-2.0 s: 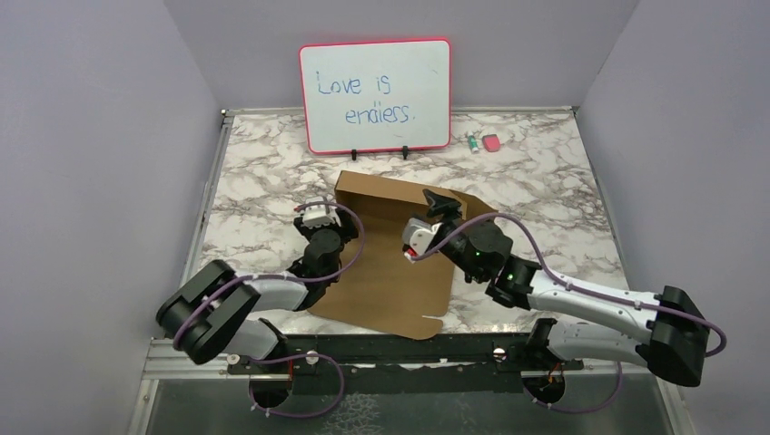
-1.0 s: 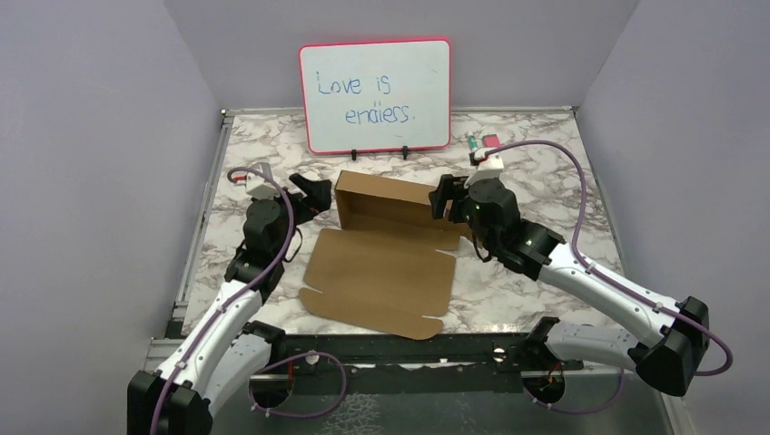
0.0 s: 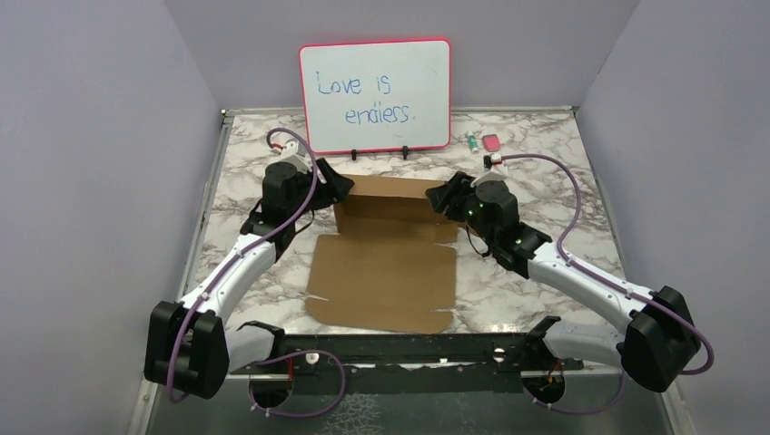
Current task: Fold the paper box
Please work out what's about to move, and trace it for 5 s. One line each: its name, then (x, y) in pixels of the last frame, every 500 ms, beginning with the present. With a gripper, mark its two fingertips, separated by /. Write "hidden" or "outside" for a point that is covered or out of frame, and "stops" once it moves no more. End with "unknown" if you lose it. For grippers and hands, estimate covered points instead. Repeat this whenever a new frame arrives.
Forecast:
brown cardboard box: (386, 254) (375, 255) (376, 255) (377, 255) (377, 255) (372, 252) (367, 249) (365, 248) (362, 242) (356, 239) (354, 239)
robot's left gripper: (334, 186)/(352, 181) (303, 196)/(330, 188) (300, 181)/(330, 175) (371, 211)/(399, 219) (396, 234)/(421, 246) (400, 232)/(427, 246) (402, 228)/(430, 243) (399, 224)/(421, 234) (382, 219)/(401, 223) (376, 227)/(395, 230) (375, 228)/(394, 231)
robot's right gripper: (427, 190)/(442, 194) (413, 188)/(428, 191) (447, 172)/(473, 170) (462, 194)/(484, 190) (455, 195)/(469, 189) (453, 201)/(456, 198) (451, 203)/(452, 202) (450, 204)/(451, 203) (447, 206)/(448, 204) (448, 206)/(453, 199) (452, 198)/(462, 193)

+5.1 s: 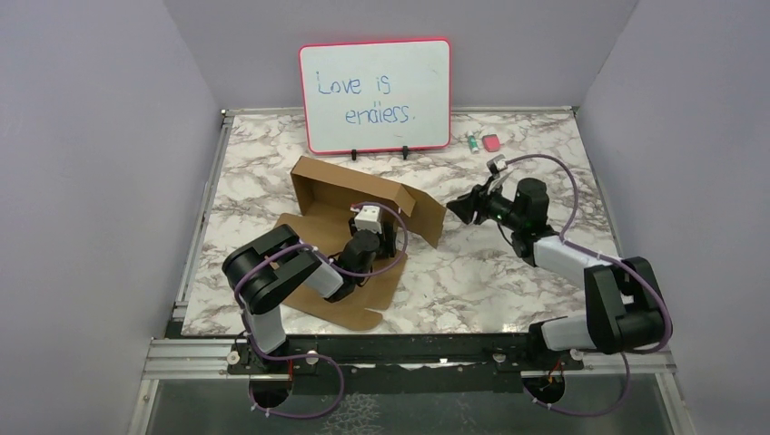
brown cardboard box: (354, 239) (345, 238) (343, 237) (338, 237) (332, 238) (333, 239) (344, 249) (358, 268) stops
robot's left gripper: (374, 229)/(394, 231) (375, 228)/(394, 230) (377, 228)/(396, 230) (376, 226)/(398, 229) (360, 231)/(384, 234) (348, 243)/(369, 242) (361, 249)/(380, 249) (367, 262)/(386, 264) (372, 238)/(394, 244) (327, 178)/(356, 178) (313, 171)/(339, 167)
robot's right gripper: (447, 204)/(456, 198) (414, 224)/(420, 216) (403, 223)/(408, 217) (400, 226)/(404, 218) (399, 228)/(404, 220) (391, 227)/(396, 216) (383, 217)/(393, 205) (382, 221)/(390, 211) (378, 220)/(386, 209) stops

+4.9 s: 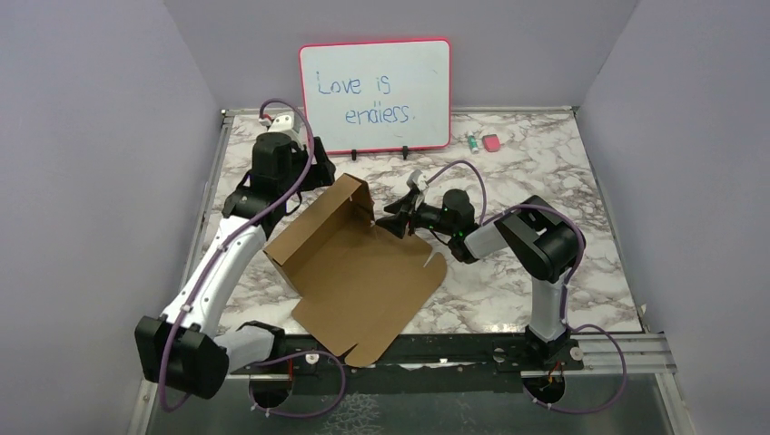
robot's left gripper: (307, 171)/(334, 167) (333, 179)/(353, 177) (341, 180)/(357, 179) (344, 183)/(355, 182) (342, 180)/(354, 180) (347, 184)/(359, 183) (354, 188)/(368, 186) (355, 195)/(369, 192) (349, 193)/(363, 189) stops
robot's right gripper: (376, 222)/(382, 209) (369, 216)/(375, 203) (363, 212)/(368, 197) (359, 214)/(364, 199) (353, 210)/(357, 199) (351, 206)/(356, 197) (364, 201)/(368, 196) (366, 203)/(372, 197) (363, 201)/(368, 196) (365, 194)/(370, 190) (367, 187)/(373, 184)

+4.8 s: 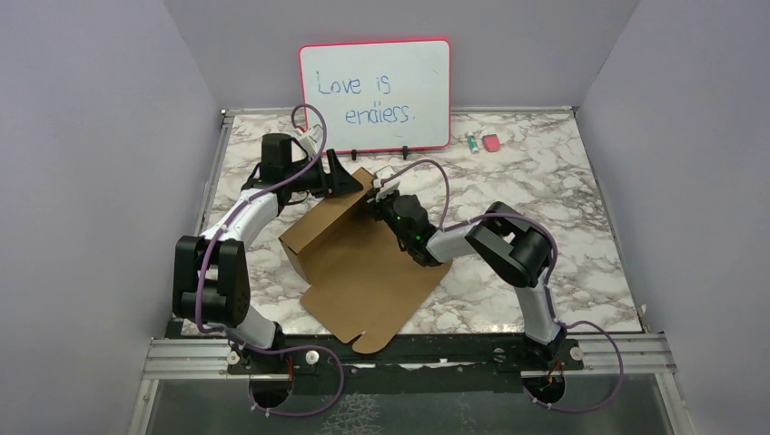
brown cardboard box: (365, 261) (365, 258) (365, 261) (366, 265) (367, 266) (367, 266) (368, 265) (372, 253) (376, 229) (370, 219) (366, 220)
robot's left gripper: (349, 189)/(362, 186) (348, 188)/(362, 185) (348, 193)/(362, 190) (324, 178)/(346, 177) (335, 188)/(365, 198) (342, 202)/(364, 217) (337, 201)/(347, 210) (322, 191)/(324, 192) (326, 196)/(328, 197) (331, 230)/(339, 228) (303, 199)/(332, 192)
robot's right gripper: (366, 189)/(371, 186) (368, 186)/(374, 183) (370, 193)/(382, 187) (379, 206)/(402, 192) (406, 210)/(437, 198) (438, 219)/(470, 213) (443, 215)/(476, 211) (453, 208)/(486, 205) (458, 179)/(494, 169) (423, 188)/(457, 169) (398, 191)/(426, 170)

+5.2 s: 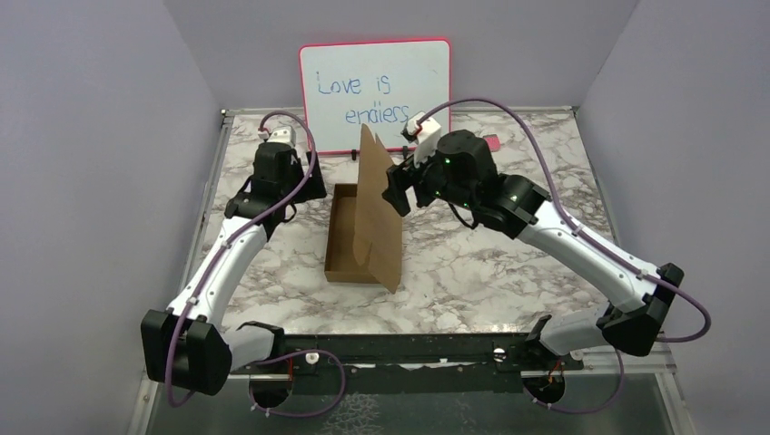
brown cardboard box: (366, 220) (366, 220) (375, 217) (387, 216) (385, 212) (377, 210) (378, 209) (378, 209) (378, 211) (379, 208) (378, 205)
robot's left gripper: (287, 188)/(320, 183) (267, 198)/(302, 195) (264, 197)/(299, 194) (262, 198)/(298, 194) (250, 195)/(287, 190) (256, 193)/(293, 192) (269, 173)/(303, 183) (290, 166)/(315, 185) (309, 169)/(320, 182) (316, 181)/(316, 181) (317, 176)/(317, 176)
robot's right gripper: (384, 194)/(411, 173) (342, 189)/(370, 167) (361, 185)/(373, 175) (381, 178)/(381, 178) (390, 162)/(390, 162) (380, 162)/(380, 161) (393, 168)/(397, 146) (446, 170)/(456, 149) (442, 176)/(448, 161) (442, 173)/(443, 171) (440, 169)/(441, 169)

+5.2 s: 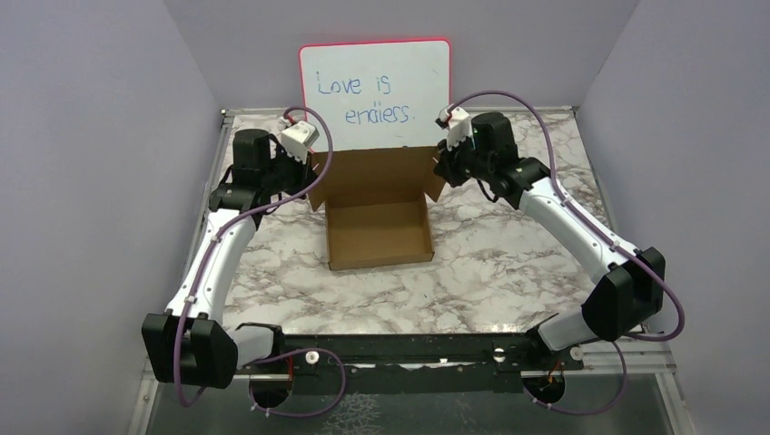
brown cardboard box: (378, 203) (377, 205) (377, 204) (378, 203) (379, 208) (379, 219) (380, 233) stops
robot's left gripper: (317, 176)/(317, 176) (317, 178)/(317, 178) (323, 174)/(324, 173) (325, 174)/(329, 173) (326, 180)/(330, 179) (323, 200)/(331, 198) (309, 215)/(333, 210) (289, 204)/(322, 204) (302, 178)/(330, 178) (317, 212)/(339, 213) (319, 232)/(340, 232)
robot's right gripper: (437, 169)/(438, 169) (427, 169)/(427, 169) (427, 169)/(428, 169) (429, 171)/(430, 171) (430, 178)/(431, 178) (431, 189)/(434, 189) (432, 204)/(446, 203) (442, 201)/(469, 194) (427, 184)/(456, 175) (425, 210)/(451, 200) (425, 231)/(449, 223)

